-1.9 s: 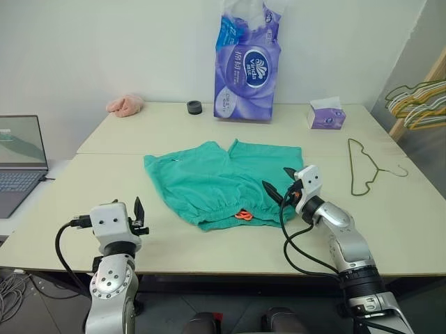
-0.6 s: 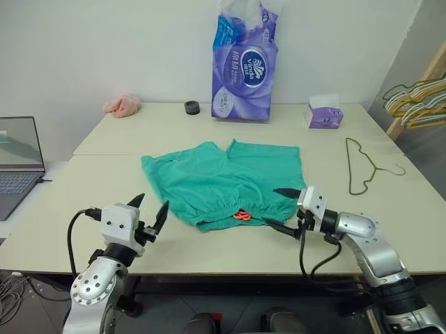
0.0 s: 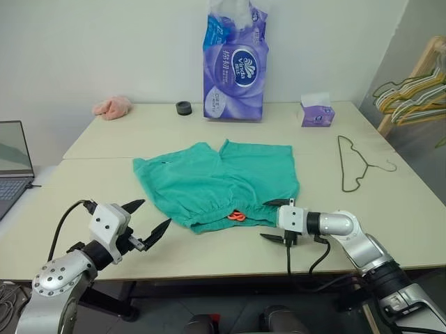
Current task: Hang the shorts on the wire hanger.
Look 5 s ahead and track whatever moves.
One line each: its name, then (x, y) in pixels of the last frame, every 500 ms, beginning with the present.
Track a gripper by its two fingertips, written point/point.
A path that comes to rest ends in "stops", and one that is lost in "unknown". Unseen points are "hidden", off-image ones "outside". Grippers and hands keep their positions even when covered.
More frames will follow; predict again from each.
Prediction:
teal shorts: (219, 184) (222, 184) (237, 177) (231, 176) (230, 176) (231, 175) (233, 173) (236, 174) (240, 175) (242, 177) (228, 194)
green wire hanger: (359, 164) (359, 164) (353, 161) (342, 158) (342, 158) (342, 158) (342, 158) (334, 155) stops
left gripper: (146, 200)/(171, 219) (149, 199)/(174, 217) (161, 199)/(186, 219) (166, 201)/(189, 222) (163, 204)/(185, 224) (162, 203)/(184, 224) (166, 191)/(187, 214) (164, 186)/(175, 211) (163, 197)/(166, 207) (159, 202)/(159, 204) (147, 258)/(147, 261)
right gripper: (259, 234)/(262, 204) (267, 219)/(267, 211) (295, 199)/(294, 196) (291, 216)/(284, 197) (252, 227)/(247, 205) (237, 219)/(233, 208) (241, 210)/(239, 206) (254, 205)/(253, 203) (261, 207)/(259, 205) (264, 213)/(262, 210) (261, 220)/(260, 216)

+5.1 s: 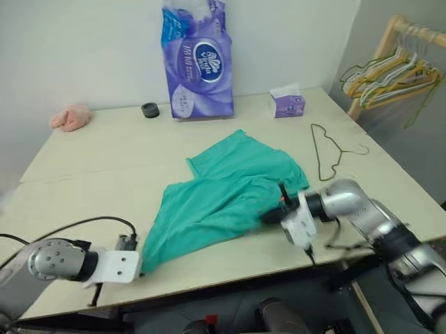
teal shorts: (225, 198) (233, 228) (234, 233) (235, 235) (235, 235) (229, 235) (234, 235) stops
green wire hanger: (332, 152) (322, 148) (321, 148) (322, 148) (322, 148) (313, 145) (321, 149) (336, 158) (343, 166) (341, 162) (339, 159)
left gripper: (144, 272)/(144, 275) (165, 327)/(167, 330) (176, 326)/(179, 332) (201, 256)/(203, 296) (194, 192)/(208, 215) (211, 188)/(221, 214) (213, 188)/(223, 215) (218, 191)/(226, 218) (224, 193)/(233, 221) (228, 190)/(237, 219) (232, 188)/(241, 217)
right gripper: (261, 221)/(259, 218) (298, 251)/(296, 249) (305, 258)/(294, 247) (284, 221)/(279, 183) (310, 152)/(333, 138) (314, 166)/(336, 157) (323, 175)/(338, 164) (345, 186)/(349, 181) (351, 191)/(356, 188) (342, 183)/(357, 180) (334, 175)/(358, 172)

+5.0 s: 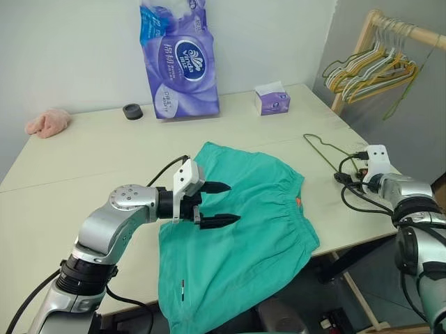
green wire hanger: (339, 159) (340, 159) (340, 159) (343, 157) (318, 146) (272, 155) (233, 166) (232, 169) (230, 171) (235, 177) (245, 187)
left gripper: (232, 188)/(241, 217) (232, 190)/(242, 219) (233, 191)/(242, 221) (230, 189)/(239, 218) (210, 172)/(222, 196) (183, 154)/(197, 170) (178, 174)/(190, 190) (185, 196)/(192, 212) (189, 205)/(193, 213) (192, 210)/(195, 213) (197, 212)/(199, 216)
right gripper: (334, 175)/(358, 172) (345, 170)/(370, 168) (349, 177)/(359, 174) (348, 178)/(351, 175) (335, 163)/(338, 161) (303, 163)/(304, 160) (272, 164)/(272, 161) (270, 165)/(271, 163) (269, 168)/(269, 164) (274, 180)/(272, 167) (288, 204)/(283, 176)

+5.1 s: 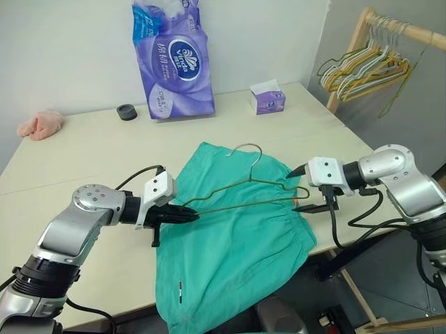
teal shorts: (231, 235) (232, 235) (232, 235) (233, 235) (235, 235) (227, 235) (226, 236) (227, 234) (228, 231) (229, 229) (221, 232)
green wire hanger: (247, 189) (251, 186) (255, 181) (259, 175) (326, 187) (356, 213) (338, 210) (323, 192) (304, 176) (286, 161) (259, 170)
left gripper: (198, 213)/(200, 217) (194, 201)/(198, 208) (191, 186)/(198, 196) (187, 170)/(197, 184) (190, 180)/(200, 205) (209, 186)/(213, 219) (208, 186)/(213, 218) (202, 173)/(210, 203) (195, 158)/(207, 185) (188, 142)/(204, 167) (193, 145)/(206, 163)
right gripper: (291, 209)/(286, 177) (291, 210)/(288, 187) (292, 206)/(291, 193) (292, 202)/(293, 198) (344, 228)/(345, 225) (369, 262)/(370, 260) (353, 257)/(354, 255) (335, 238)/(337, 235) (316, 221)/(318, 218) (298, 203)/(299, 200) (286, 204)/(287, 201)

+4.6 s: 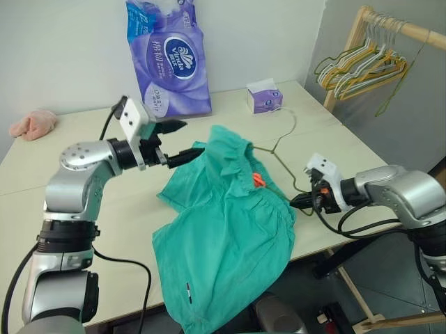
teal shorts: (224, 229) (221, 233) (218, 237) (216, 239) (216, 240) (216, 240) (215, 239) (222, 236) (230, 232) (234, 230) (234, 230)
green wire hanger: (267, 165) (257, 172) (247, 179) (241, 185) (242, 190) (242, 189) (241, 182) (237, 181) (233, 182) (228, 187) (225, 192)
left gripper: (187, 123)/(206, 149) (195, 150)/(207, 167) (202, 177)/(208, 184) (206, 194)/(208, 196) (206, 197)/(208, 200) (206, 199)/(208, 202) (206, 196)/(208, 198) (201, 196)/(203, 199) (195, 200)/(197, 203) (188, 202)/(191, 204) (185, 205)/(187, 207)
right gripper: (289, 204)/(291, 201) (285, 204)/(286, 201) (281, 205)/(282, 202) (279, 204)/(280, 199) (296, 202)/(296, 186) (303, 209)/(307, 182) (263, 225)/(276, 206) (277, 214)/(286, 205) (286, 203)/(290, 199) (290, 201)/(292, 198) (287, 199)/(290, 196)

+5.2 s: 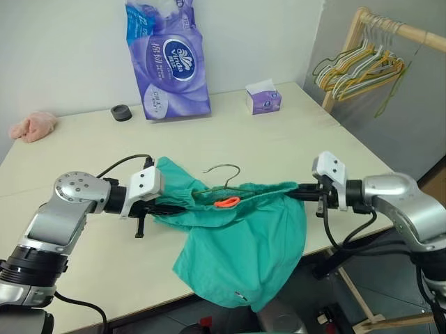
teal shorts: (233, 230) (236, 231) (236, 232) (238, 231) (241, 230) (243, 229) (244, 228) (246, 229) (247, 229) (244, 222) (252, 213)
green wire hanger: (226, 194) (232, 198) (233, 198) (237, 195) (241, 191) (245, 190) (248, 191) (253, 196) (254, 190) (253, 175) (275, 161)
left gripper: (185, 208)/(187, 210) (191, 211)/(193, 213) (192, 212)/(194, 214) (186, 200)/(191, 212) (180, 189)/(188, 211) (179, 181)/(185, 207) (181, 194)/(183, 202) (178, 197)/(180, 201) (182, 191)/(190, 203) (164, 178)/(179, 194) (196, 181)/(206, 202)
right gripper: (284, 194)/(286, 191) (274, 206)/(277, 189) (277, 216)/(280, 189) (276, 211)/(279, 194) (275, 207)/(277, 199) (276, 206)/(279, 203) (280, 209)/(282, 206) (288, 219)/(290, 216) (288, 219)/(290, 216) (283, 209)/(285, 206) (295, 201)/(297, 198)

